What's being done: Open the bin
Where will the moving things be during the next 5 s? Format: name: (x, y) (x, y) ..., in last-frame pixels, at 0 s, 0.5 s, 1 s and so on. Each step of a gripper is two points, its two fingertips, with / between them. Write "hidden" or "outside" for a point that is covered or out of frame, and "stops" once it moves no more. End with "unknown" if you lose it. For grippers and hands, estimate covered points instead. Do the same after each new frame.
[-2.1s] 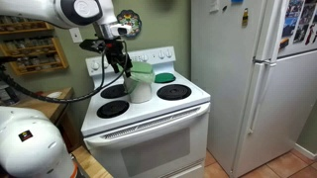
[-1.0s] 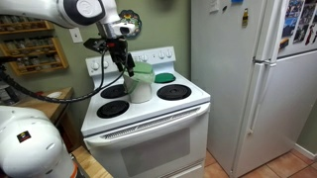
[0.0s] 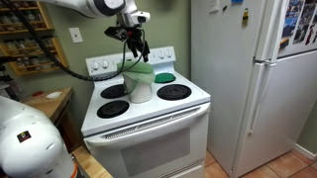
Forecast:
gripper: (147, 62)/(137, 58) (151, 68)/(141, 59) (150, 71)/(142, 60) (151, 69)/(142, 58) (150, 74)/(141, 62) stops

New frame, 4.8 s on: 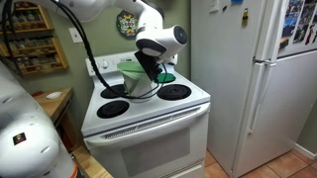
gripper: (150, 74)/(142, 61) (151, 73)/(143, 61) (151, 70)/(143, 58) (148, 64)/(139, 52) (146, 54)/(134, 43) (144, 53)/(131, 43) (152, 60)/(139, 52) (153, 61)/(141, 52) (155, 63)/(144, 55) (155, 68)/(145, 60) (155, 72)/(145, 63)

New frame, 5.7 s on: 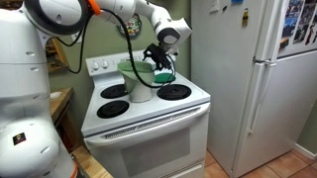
green bin lid: (135, 67) (134, 65) (134, 63) (131, 59) (127, 54) (123, 51) (119, 50) (116, 50) stops
gripper: (153, 71)/(143, 61) (152, 69)/(143, 59) (149, 66)/(140, 55) (145, 57)/(136, 45) (137, 47)/(126, 35) (130, 40)/(118, 27) (123, 38)/(111, 25) (118, 36)/(105, 23) (116, 35)/(103, 21) (118, 33)/(105, 19) (133, 35)/(120, 25)

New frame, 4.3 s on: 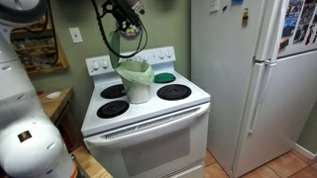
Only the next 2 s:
gripper: (114, 33)/(102, 19) (125, 34)/(113, 22) (139, 36)/(126, 26) (148, 40)/(133, 30) (152, 48)/(136, 39)

